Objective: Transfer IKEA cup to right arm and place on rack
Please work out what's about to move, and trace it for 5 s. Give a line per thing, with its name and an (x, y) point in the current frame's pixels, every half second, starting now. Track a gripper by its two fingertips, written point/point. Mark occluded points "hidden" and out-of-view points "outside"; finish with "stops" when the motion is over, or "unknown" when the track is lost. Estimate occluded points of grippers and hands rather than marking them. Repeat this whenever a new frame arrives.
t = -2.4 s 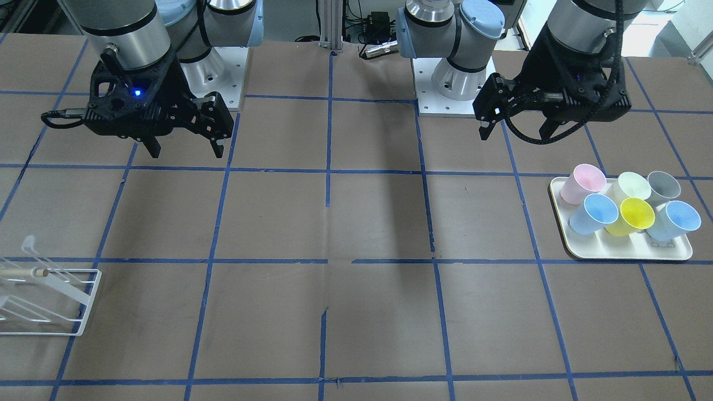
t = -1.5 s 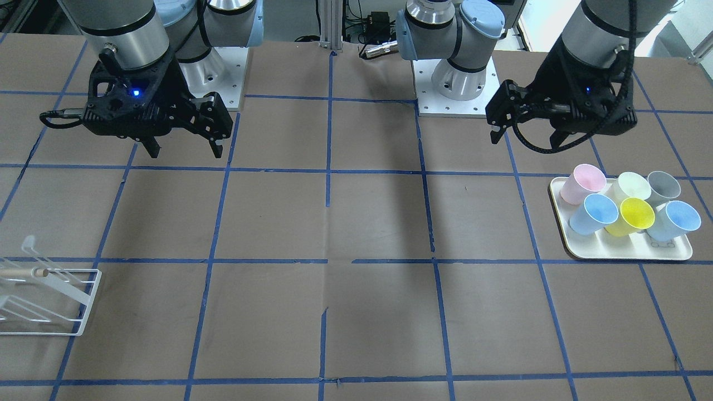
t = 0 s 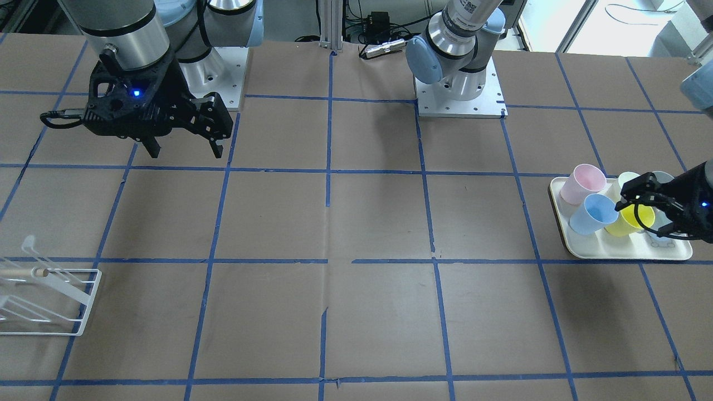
light blue cup: (593, 214) (593, 214) (593, 214) (593, 214) (592, 214) (591, 215) (592, 217) (594, 222) (543, 210) (477, 194) (410, 177)
robot's left gripper: (656, 232)/(617, 208) (639, 236)/(602, 211) (635, 238)/(601, 210) (632, 236)/(600, 208) (627, 234)/(597, 206) (620, 234)/(595, 210) (606, 226)/(605, 225) (612, 231)/(611, 230) (580, 234)/(579, 233) (493, 226)/(493, 225) (418, 193)/(418, 192)
robot's right gripper: (216, 153)/(159, 153) (216, 153)/(159, 153) (217, 153)/(159, 153) (217, 154)/(160, 154) (217, 154)/(160, 155) (217, 154)/(160, 155) (217, 154)/(160, 155) (216, 155)/(159, 155) (196, 153)/(140, 152) (141, 135)/(95, 128) (143, 109)/(116, 101)

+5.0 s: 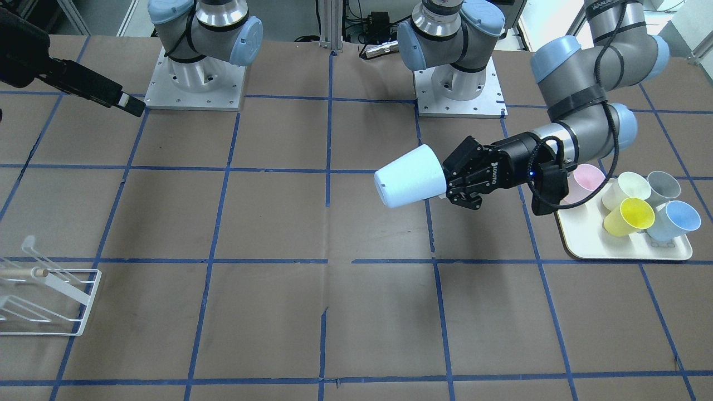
light blue cup: (410, 177) (340, 122) (303, 87) (287, 65) (273, 45) (273, 44) (273, 42) (274, 42) (272, 47) (256, 59) (240, 71)
robot's left gripper: (418, 193)/(418, 192) (339, 139)/(339, 138) (299, 93)/(299, 91) (279, 69)/(280, 67) (278, 64)/(278, 63) (277, 62)/(278, 61) (277, 61)/(278, 59) (277, 61)/(278, 59) (277, 62)/(278, 60) (277, 75)/(284, 46) (283, 83)/(292, 47)
robot's right gripper: (143, 109)/(116, 101) (173, 95)/(160, 87) (203, 95)/(202, 74) (208, 83)/(210, 56) (229, 61)/(223, 34) (242, 54)/(236, 28) (261, 48)/(253, 24) (265, 47)/(258, 28) (264, 47)/(258, 30) (261, 48)/(256, 31) (233, 60)/(229, 49)

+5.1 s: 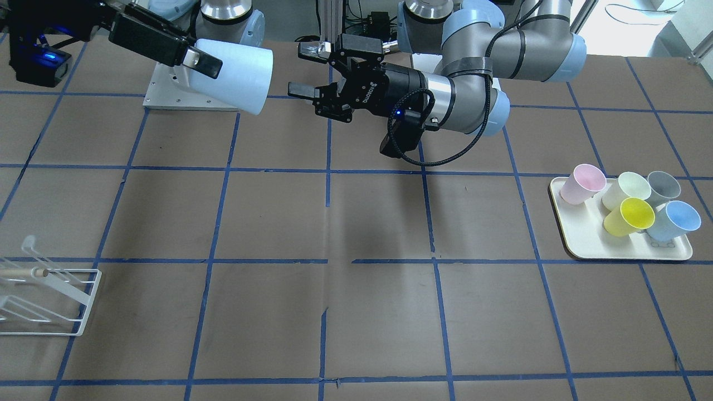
light blue cup: (235, 75) (183, 126) (128, 159) (78, 191) (30, 224) (21, 237) (20, 247) (25, 252) (32, 253) (38, 251) (44, 250)
robot's left gripper: (287, 85)/(297, 49) (301, 106)/(307, 70) (344, 158)/(329, 130) (437, 192)/(400, 177) (497, 171)/(447, 162) (513, 153)/(459, 145) (532, 146)/(478, 139) stops
robot's right gripper: (219, 70)/(215, 59) (175, 118)/(165, 109) (135, 150)/(108, 143) (83, 182)/(45, 174) (34, 211)/outside (16, 232)/outside (25, 239)/outside (34, 243)/outside (44, 246)/(6, 245) (45, 246)/(3, 245) (40, 244)/outside

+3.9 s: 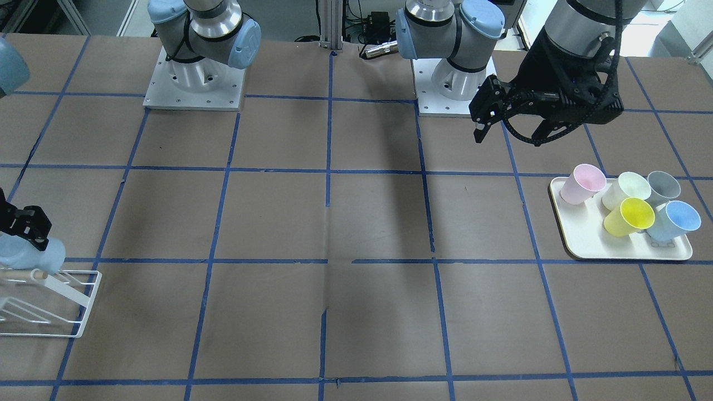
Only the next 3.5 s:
light blue cup: (31, 253) (37, 251) (43, 250) (49, 248) stops
robot's right gripper: (43, 246)/(4, 245) (45, 246)/(5, 245) (43, 245)/outside (29, 221)/outside (24, 156)/outside (49, 131)/outside (129, 142)/(66, 140) (204, 154)/(143, 152)

